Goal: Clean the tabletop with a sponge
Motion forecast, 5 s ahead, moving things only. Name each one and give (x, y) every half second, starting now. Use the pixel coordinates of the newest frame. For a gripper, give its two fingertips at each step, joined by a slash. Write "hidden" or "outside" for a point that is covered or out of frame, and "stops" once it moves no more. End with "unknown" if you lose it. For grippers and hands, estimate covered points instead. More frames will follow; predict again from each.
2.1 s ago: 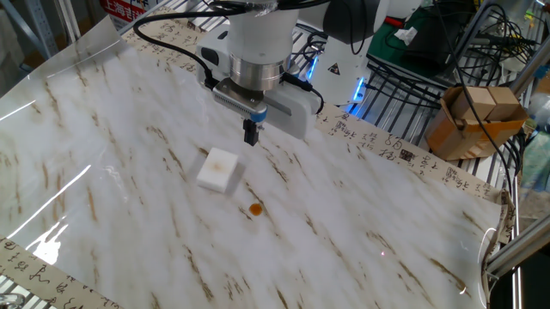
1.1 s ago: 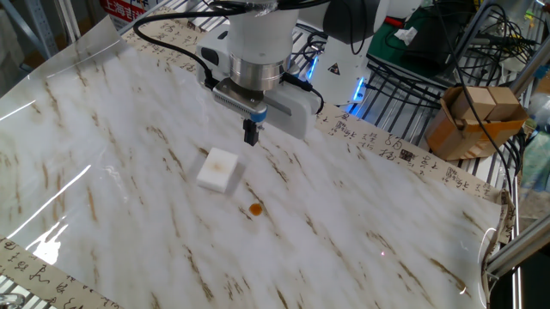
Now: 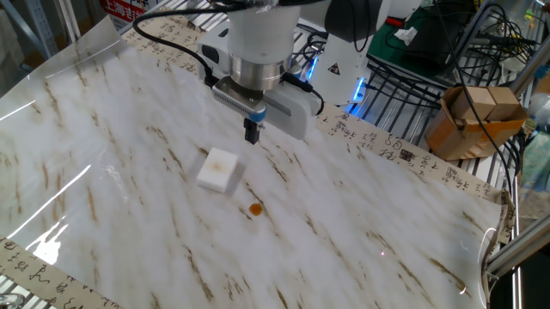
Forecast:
gripper: (252, 140)/(252, 140) (253, 134)/(253, 134) (253, 135)/(253, 135) (252, 136)/(252, 136) (253, 135)/(253, 135) (245, 145)/(245, 145) (232, 165)/(232, 165) (222, 180)/(222, 180) (216, 192)/(216, 192) stops

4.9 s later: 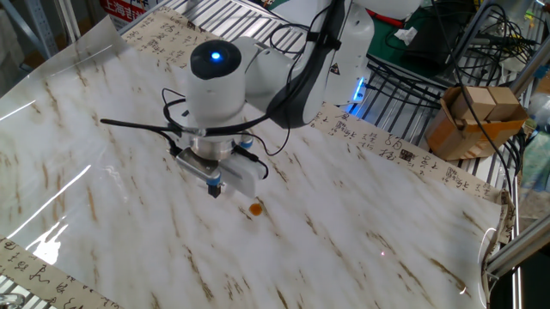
gripper: (214, 194)/(214, 194) (214, 193)/(214, 193) (215, 192)/(215, 192) (219, 186)/(219, 186) (213, 180)/(213, 180) (215, 175)/(215, 175) (219, 172)/(219, 172) (219, 172)/(219, 172) (219, 172)/(219, 172) (208, 160)/(240, 174) (198, 152)/(230, 164)

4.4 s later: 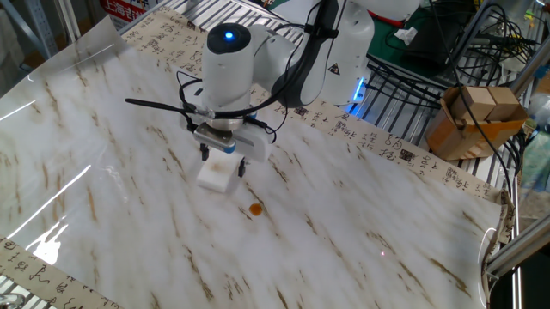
gripper: (217, 170)/(222, 172) (201, 154)/(233, 167) (197, 151)/(229, 162) (200, 152)/(232, 164) (201, 154)/(233, 166) stops

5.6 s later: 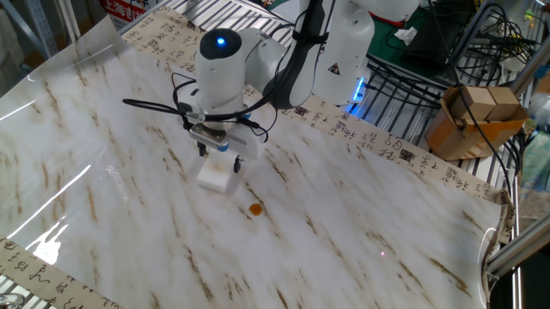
white sponge: (218, 170) (218, 170) (218, 170) (218, 170) (218, 169) (218, 169) (221, 170) (234, 175) (240, 180) (244, 191) (252, 198)
gripper: (205, 156)/(235, 170) (204, 161)/(235, 173) (205, 162)/(236, 175) (205, 162)/(236, 175) (205, 162)/(236, 175) (205, 162)/(236, 175) (223, 169)/(226, 170) (237, 174)/(239, 176) (242, 178)/(244, 180) (246, 189)/(248, 191) (253, 197)/(255, 198)

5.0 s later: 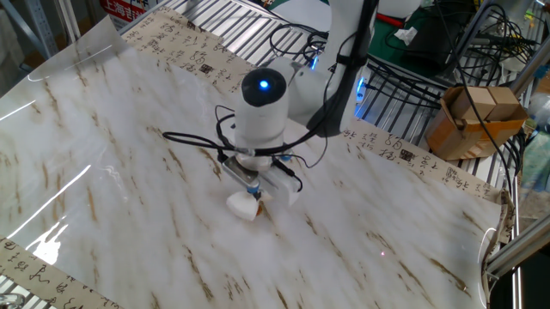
white sponge: (252, 198) (252, 206) (254, 210) (254, 211) (262, 215) (262, 216) (262, 216) (256, 215) (246, 210) (230, 198) (217, 184)
gripper: (253, 197)/(255, 198) (252, 204)/(254, 206) (254, 209)/(256, 211) (257, 211)/(259, 213) (263, 215)/(265, 217) (262, 216)/(264, 218) (261, 217)/(263, 218) (258, 215)/(260, 217) (246, 208)/(248, 210) (230, 195)/(232, 196) (219, 184)/(221, 186)

